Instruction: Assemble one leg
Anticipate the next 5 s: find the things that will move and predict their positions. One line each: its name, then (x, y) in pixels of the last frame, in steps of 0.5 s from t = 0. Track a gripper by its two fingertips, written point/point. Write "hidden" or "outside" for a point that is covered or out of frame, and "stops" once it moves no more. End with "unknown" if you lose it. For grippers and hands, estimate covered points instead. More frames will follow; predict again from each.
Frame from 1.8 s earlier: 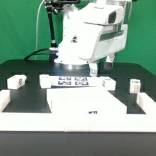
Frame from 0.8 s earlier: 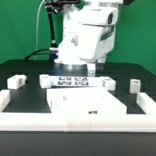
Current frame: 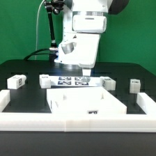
white square tabletop: (82, 102) (82, 102) (82, 102) (82, 102) (79, 103) (87, 103) (106, 104) (114, 105) stops
gripper: (86, 81)/(87, 76) (87, 90)/(84, 82) (82, 99)/(79, 90) (81, 98)/(80, 93) (80, 96)/(80, 95) (89, 96)/(89, 95) (112, 98)/(111, 97) (113, 98)/(112, 97) (114, 102)/(110, 94) (115, 101)/(111, 92) (117, 83)/(115, 78)

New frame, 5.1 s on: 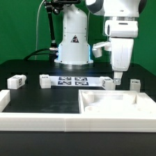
gripper: (117, 84)/(115, 78) (114, 82)/(124, 78) (116, 81)/(135, 79) (122, 81)/(144, 79) (125, 81)/(148, 80) (124, 80)/(147, 80) (122, 79)/(144, 79) (124, 80)/(146, 81) (125, 86)/(145, 87) (129, 87)/(141, 87) (130, 87)/(140, 87)

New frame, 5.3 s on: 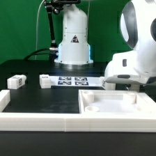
white table leg with tags: (134, 85) (133, 65) (132, 73) (135, 62) (135, 66) (137, 70) (138, 74) (139, 77) (141, 82) (143, 90) (145, 94)
gripper: (130, 85)/(140, 85) (130, 64)/(140, 64) (128, 71)/(138, 71) (130, 57)/(142, 57) (128, 61)/(140, 60) (133, 59)/(145, 58) (126, 60)/(138, 59) (125, 61)/(138, 60) (137, 74)/(150, 72) (139, 82)/(152, 80) (138, 82)/(151, 81)

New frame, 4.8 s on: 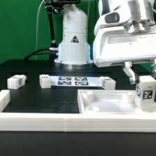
gripper: (138, 83)/(151, 81) (138, 82)/(151, 81) (130, 83)/outside (130, 83)/outside (129, 90)/outside (133, 89)/outside (136, 90)/outside (140, 89)/(153, 87) (139, 89)/(154, 89) (138, 88)/(151, 91) (136, 88)/(147, 91)

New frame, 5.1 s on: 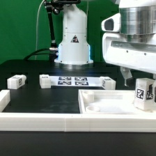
white square tabletop: (115, 104) (115, 104) (115, 104) (114, 104) (113, 104) (112, 105) (115, 105) stops
white table leg with tags: (144, 95) (145, 95) (145, 95) (144, 95) (143, 95) (141, 96) (145, 97) stops
gripper: (133, 87)/(151, 92) (129, 87)/outside (133, 88)/outside (130, 92)/outside (137, 91)/(150, 89) (134, 91)/(148, 91) (139, 90)/(152, 93) (142, 90)/(152, 94) (136, 88)/outside (133, 91)/outside (134, 91)/outside

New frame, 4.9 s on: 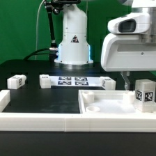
gripper: (133, 91)/outside (141, 91)/(153, 91) (139, 92)/(153, 92) (139, 90)/(151, 93) (137, 90)/(147, 94) (132, 89)/outside (132, 92)/outside (130, 93)/outside (135, 93)/(152, 91) (136, 93)/(150, 93) (139, 92)/(151, 95)

